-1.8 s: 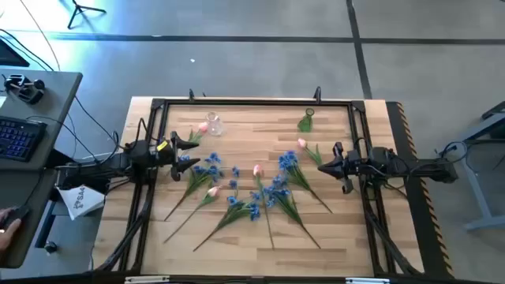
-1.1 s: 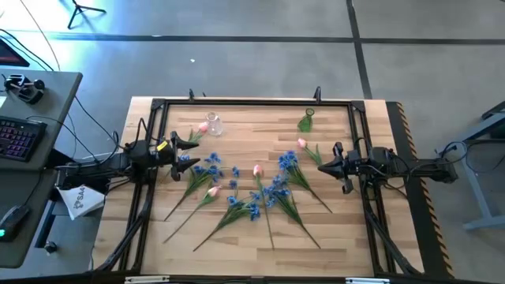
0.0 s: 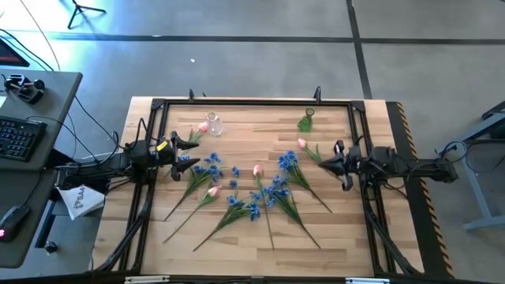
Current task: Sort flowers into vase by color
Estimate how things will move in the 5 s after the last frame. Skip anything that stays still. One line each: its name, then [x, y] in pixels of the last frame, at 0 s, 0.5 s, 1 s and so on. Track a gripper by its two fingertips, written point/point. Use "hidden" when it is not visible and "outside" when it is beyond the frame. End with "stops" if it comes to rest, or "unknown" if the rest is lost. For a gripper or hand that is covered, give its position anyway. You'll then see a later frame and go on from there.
pink tulip: [323, 163] [323, 163] [323, 163] [323, 163] [311, 139] [293, 98] [312, 85] [318, 85] [319, 91] stops
robot's left gripper: [199, 146]/[200, 159] [197, 141]/[199, 154] [192, 131]/[196, 141] [193, 132]/[197, 142] [193, 133]/[198, 143] stops
robot's right gripper: [319, 163]/[319, 163] [325, 141]/[325, 141] [315, 153]/[316, 152] [318, 168]/[324, 164] [314, 163]/[315, 163] [288, 102]/[288, 102] [310, 88]/[310, 88] [312, 92]/[312, 92] [312, 98]/[315, 96] [322, 106]/[332, 102] [305, 121]/[313, 115]

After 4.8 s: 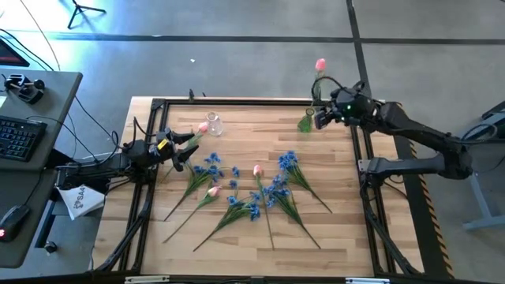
blue flower sprig: [197, 181] [197, 181] [197, 181] [197, 181] [200, 178] [209, 163] [217, 122] [209, 90] [202, 91] [199, 96] [204, 103]
robot's left gripper: [194, 135]/[198, 146] [196, 136]/[201, 146] [194, 154]/[201, 164] [179, 191]/[188, 200] [182, 189]/[187, 195] [205, 174]/[205, 174] [224, 137]/[224, 138] [216, 100]/[216, 100] [203, 101]/[203, 101] [206, 107]/[208, 109] [197, 108]/[203, 114]
robot's right gripper: [315, 110]/[324, 105] [297, 136]/[303, 129] [274, 146]/[279, 136] [275, 139]/[280, 127] [278, 148]/[283, 137] [286, 161]/[291, 149] [288, 159]/[293, 147] [287, 157]/[294, 144] [287, 154]/[293, 142] [286, 149]/[293, 137] [286, 148]/[293, 137]

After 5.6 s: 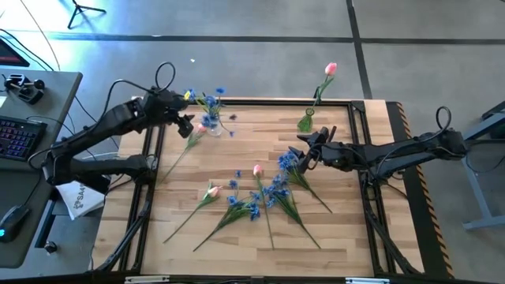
pink tulip: [264, 201] [264, 201] [264, 201] [264, 201] [264, 201] [277, 180] [298, 144] [320, 108] [326, 95] [321, 97] [316, 100]
blue flower sprig: [287, 206] [287, 206] [287, 206] [287, 206] [287, 206] [289, 204] [293, 201] [297, 198] stops
robot's left gripper: [185, 108]/[193, 116] [190, 137]/[195, 145] [208, 163]/[212, 172] [207, 167]/[211, 175] [210, 172]/[215, 180] [211, 173]/[215, 181] [212, 173]/[216, 181] [216, 168]/[220, 177] stops
robot's right gripper: [289, 147]/[297, 137] [298, 141]/[307, 132] [278, 179]/[282, 168] [256, 190]/[263, 180] [257, 186]/[262, 181] [258, 174]/[258, 174] [275, 134]/[276, 133] [329, 91]/[329, 91] [338, 75]/[338, 75] [324, 81]/[324, 81] [315, 93]/[321, 90]

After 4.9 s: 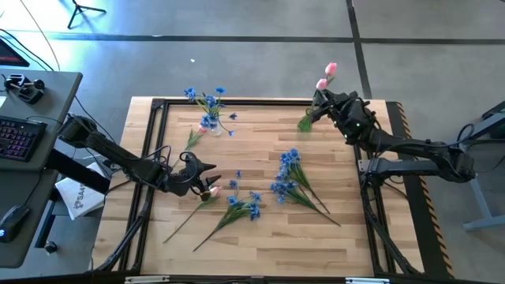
pink tulip: [316, 99] [315, 101] [312, 101] [310, 100] [307, 99] [307, 96] [306, 93] stops
blue flower sprig: [299, 175] [299, 175] [299, 175] [299, 175] [299, 175] [292, 168] [286, 160] [279, 152] [258, 161] [251, 161] [249, 160]
robot's left gripper: [216, 167]/[221, 176] [216, 167]/[221, 176] [216, 167]/[221, 176] [216, 167]/[221, 176] [217, 167]/[221, 176] [217, 167]/[221, 176] [217, 167]/[221, 176] [217, 167]/[221, 176] [225, 168]/[229, 178] [240, 171]/[241, 181] [251, 175]/[251, 186]
robot's right gripper: [316, 91]/[321, 89] [319, 97]/[329, 92] [317, 118]/[325, 114] [311, 144]/[317, 139] [308, 173]/[312, 166] [308, 190]/[313, 182] [308, 181]/[309, 180] [289, 166]/[289, 165] [255, 174]/[255, 174] [244, 176]/[244, 175] [244, 174]/[244, 174]

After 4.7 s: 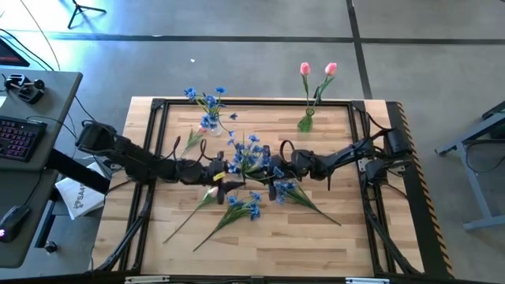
blue flower sprig: [250, 160] [249, 160] [242, 163] [226, 139] [204, 97] [206, 89] [207, 92] [211, 99] stops
robot's left gripper: [246, 173]/[246, 183] [249, 176]/[249, 184] [247, 179]/[247, 180] [211, 144]/[211, 144] [204, 113]/[204, 113] [208, 103]/[208, 103] [208, 104]/[209, 105] [202, 109]/[207, 114] [202, 106]/[207, 110] [203, 108]/[207, 112] [189, 103]/[196, 109]
robot's right gripper: [244, 175]/[244, 175] [244, 174]/[244, 174] [245, 175]/[245, 171] [258, 168]/[260, 158] [258, 176]/[260, 166] [274, 173]/[277, 163] [274, 173]/[277, 162] [274, 173]/[277, 163] [276, 174]/[279, 164] [278, 176]/[280, 166] [287, 177]/[290, 168]

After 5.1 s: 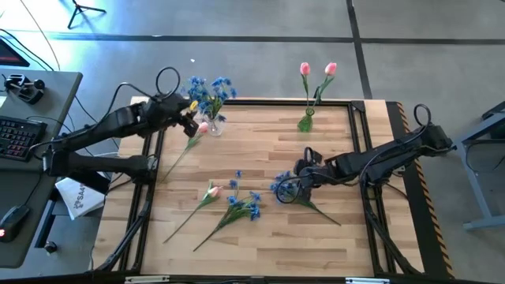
pink tulip: [198, 207] [198, 207] [198, 207] [200, 207] [200, 206] [228, 189] [242, 177] [251, 168] [267, 153] [315, 104] [312, 92]
robot's left gripper: [188, 106]/[195, 112] [198, 140]/[203, 147] [191, 201]/[194, 207] [199, 203]/[203, 209] [201, 203]/[202, 203] [232, 187]/[232, 187] [253, 166]/[253, 166] [253, 167]/[253, 167] [245, 158]/[246, 163] [240, 157]/[242, 163] [240, 157]/[242, 163]
robot's right gripper: [293, 180]/[297, 171] [299, 193]/[302, 184] [280, 186]/[281, 176] [280, 188]/[281, 178] [285, 187]/[286, 177] [278, 190]/[279, 181] [266, 183]/[267, 173] [246, 173]/[247, 164] [267, 154]/[267, 154] [314, 102]/[314, 102] [312, 90]/[312, 90]

